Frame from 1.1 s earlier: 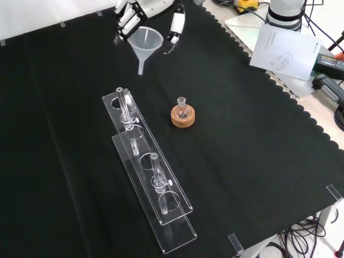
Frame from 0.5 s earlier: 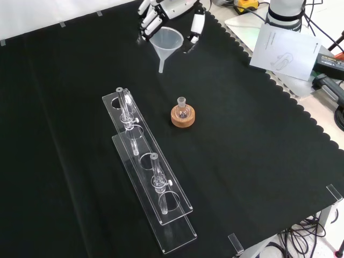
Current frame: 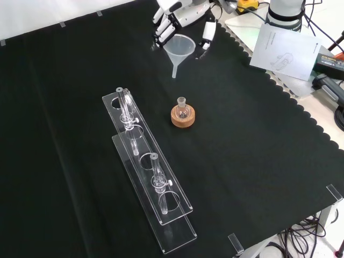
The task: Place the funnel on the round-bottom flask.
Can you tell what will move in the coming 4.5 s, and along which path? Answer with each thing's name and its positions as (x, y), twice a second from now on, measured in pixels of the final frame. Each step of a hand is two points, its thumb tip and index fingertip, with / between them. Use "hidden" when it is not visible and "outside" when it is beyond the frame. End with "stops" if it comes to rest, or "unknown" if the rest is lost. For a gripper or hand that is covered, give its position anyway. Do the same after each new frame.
translucent plastic funnel: (178, 52) (183, 64) (183, 74) (182, 78) (181, 82) (182, 84) (182, 87) (182, 90) stops
white five-fingered robot hand: (197, 58)/(154, 47) (202, 69)/(160, 62) (201, 79)/(159, 74) (200, 83)/(159, 78) (198, 87)/(158, 83) (199, 89)/(159, 85) (200, 91)/(160, 88) (205, 92)/(157, 89) (207, 86)/(154, 81) (206, 77)/(152, 70)

